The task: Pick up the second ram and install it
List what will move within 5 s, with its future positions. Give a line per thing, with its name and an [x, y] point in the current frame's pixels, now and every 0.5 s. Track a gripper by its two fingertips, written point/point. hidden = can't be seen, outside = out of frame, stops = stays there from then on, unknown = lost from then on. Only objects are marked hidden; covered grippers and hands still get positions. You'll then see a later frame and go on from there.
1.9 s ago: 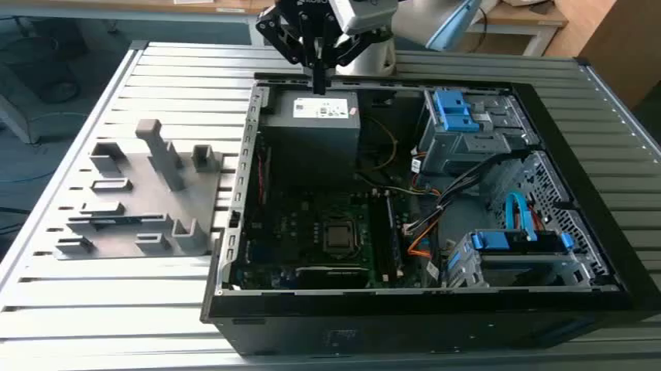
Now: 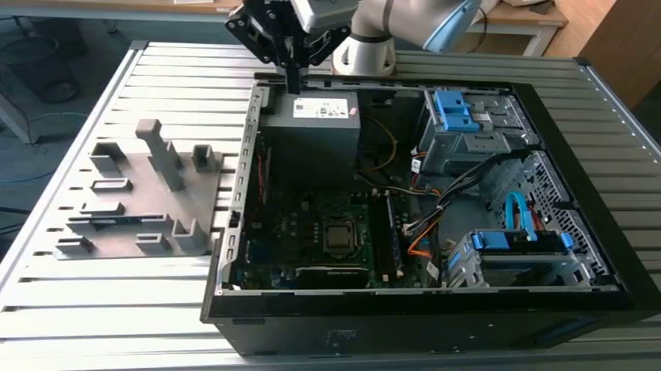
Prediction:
gripper: [295, 89]/[294, 89] [286, 89]/[286, 89] [275, 89]/[275, 89] [262, 89]/[262, 89] [250, 88]/[249, 88] [238, 88]/[238, 88] [222, 88]/[222, 88] [210, 87]/[210, 87] [197, 87]/[197, 87] [184, 87]/[184, 87] [172, 87]/[172, 87]

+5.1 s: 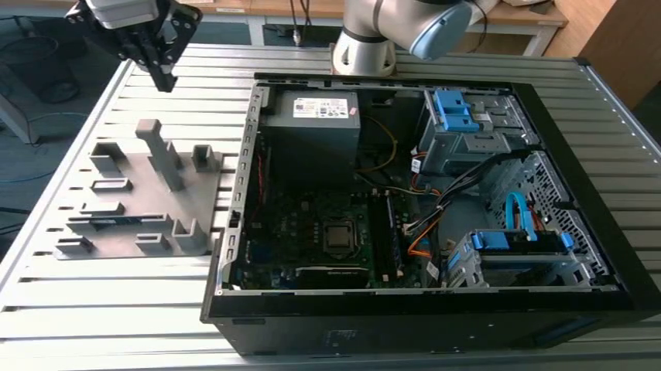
gripper: [170, 86]/[169, 86] [159, 86]/[159, 86] [149, 86]/[149, 86] [139, 86]/[139, 86] [128, 86]/[128, 86] [118, 85]/[118, 85] [108, 85]/[107, 85] [99, 85]/[98, 85] [91, 85]/[90, 85] [84, 84]/[84, 84] [76, 84]/[76, 84]

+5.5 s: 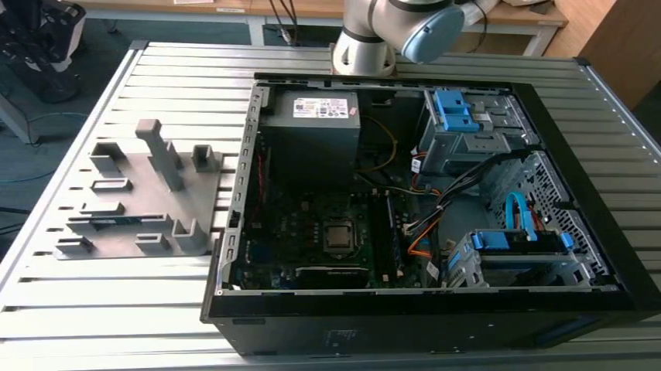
gripper: [69, 84]/[69, 84] [65, 84]/[65, 84] [60, 84]/[60, 84] [56, 84]/[56, 84] [52, 84]/[52, 84] [47, 85]/[46, 85] [44, 85]/[44, 85] [43, 85]/[43, 85] [42, 88]/[41, 88] [40, 91]/[40, 91] [40, 95]/[39, 95]

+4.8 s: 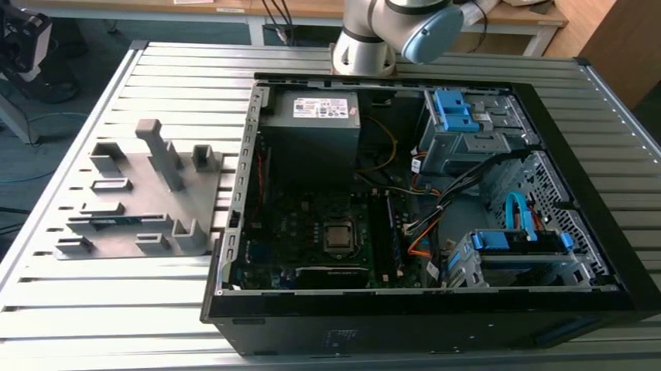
gripper: [40, 93]/[39, 93] [39, 97]/[39, 97] [39, 99]/[39, 99] [39, 103]/[39, 103] [39, 106]/[39, 106] [39, 109]/[38, 109] [38, 112]/[38, 112] [39, 114]/[38, 114] [39, 115]/[39, 115] stops

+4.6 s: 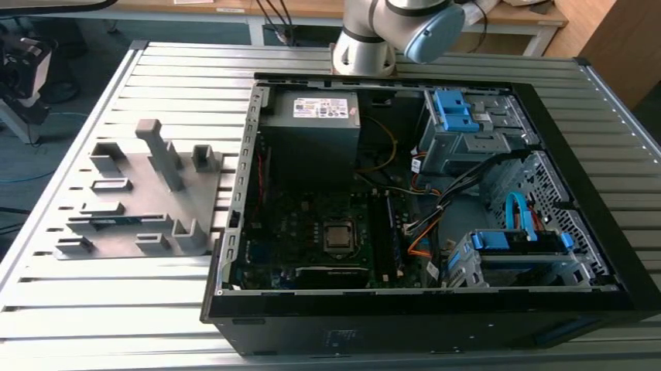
gripper: [39, 117]/[39, 117] [39, 120]/[39, 120] [40, 123]/[40, 123] [42, 127]/[42, 127] [43, 129]/[43, 129] [44, 131]/[44, 131] [45, 134]/[45, 134] [46, 136]/[46, 136] [47, 139]/[47, 139] [50, 143]/[50, 143] [54, 150]/[54, 150]

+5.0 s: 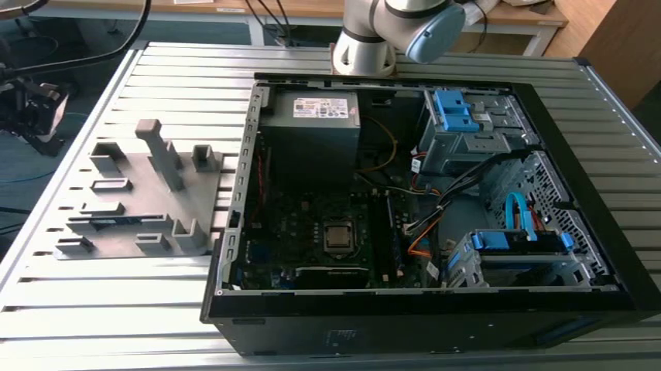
gripper: [54, 150]/[54, 150] [57, 154]/[57, 154] [60, 158]/[60, 158] [62, 161]/[62, 161] [64, 164]/[64, 164] [66, 167]/[66, 167] [67, 169]/[67, 169] [69, 171]/[69, 171] [71, 173]/[71, 173] [73, 175]/[72, 175] [74, 177]/[74, 177]

